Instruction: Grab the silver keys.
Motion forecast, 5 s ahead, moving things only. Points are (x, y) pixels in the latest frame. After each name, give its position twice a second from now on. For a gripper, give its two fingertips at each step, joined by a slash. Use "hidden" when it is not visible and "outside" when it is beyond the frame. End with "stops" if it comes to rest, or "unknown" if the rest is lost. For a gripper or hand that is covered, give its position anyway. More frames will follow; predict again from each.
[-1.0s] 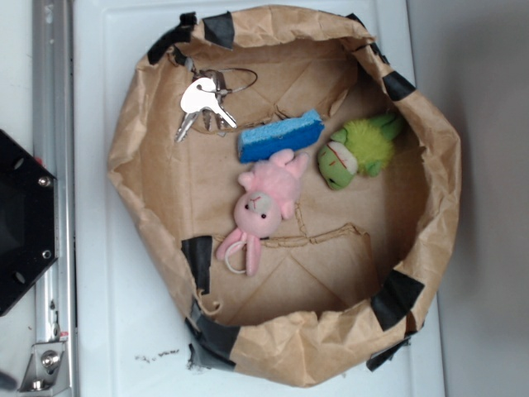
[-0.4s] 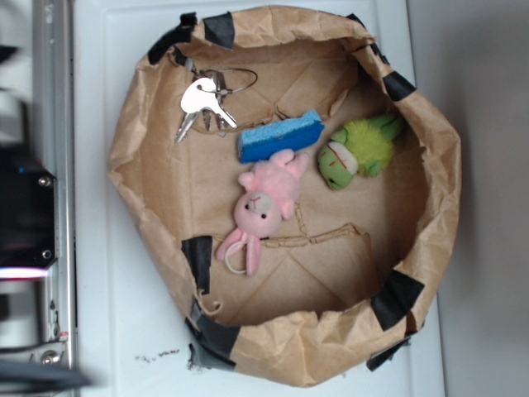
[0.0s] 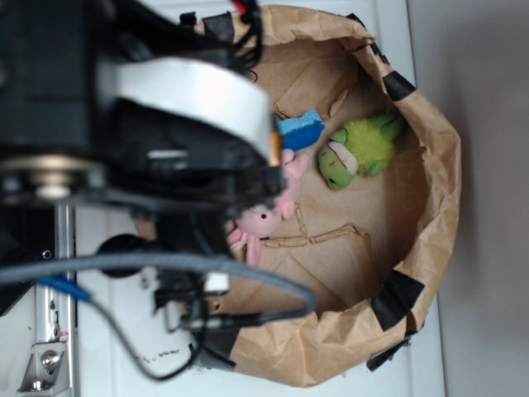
black robot gripper: (194, 248)/(194, 91) (229, 205)/(229, 88) (241, 194)/(241, 92) (235, 172)/(235, 77) (208, 154)/(215, 61) (187, 147)/(207, 58) (187, 147)/(207, 57) (189, 144)/(208, 55) (200, 139)/(217, 50) (212, 139)/(228, 50) (222, 137)/(235, 51)

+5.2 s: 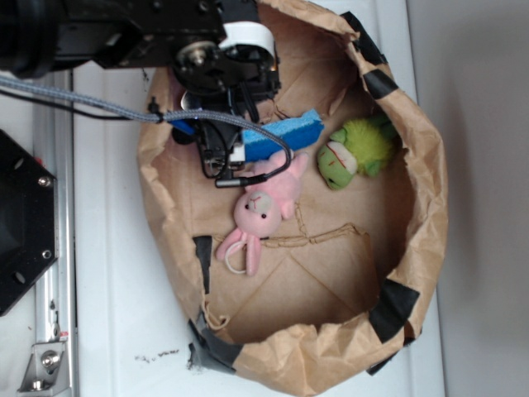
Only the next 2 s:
blue sponge: (280, 136) (294, 138) (297, 135) (293, 135) (290, 136)
black robot gripper: (225, 136)/(238, 51) (227, 131)/(236, 60) (220, 114)/(226, 81) (206, 109)/(210, 93) (200, 136)/(204, 118)

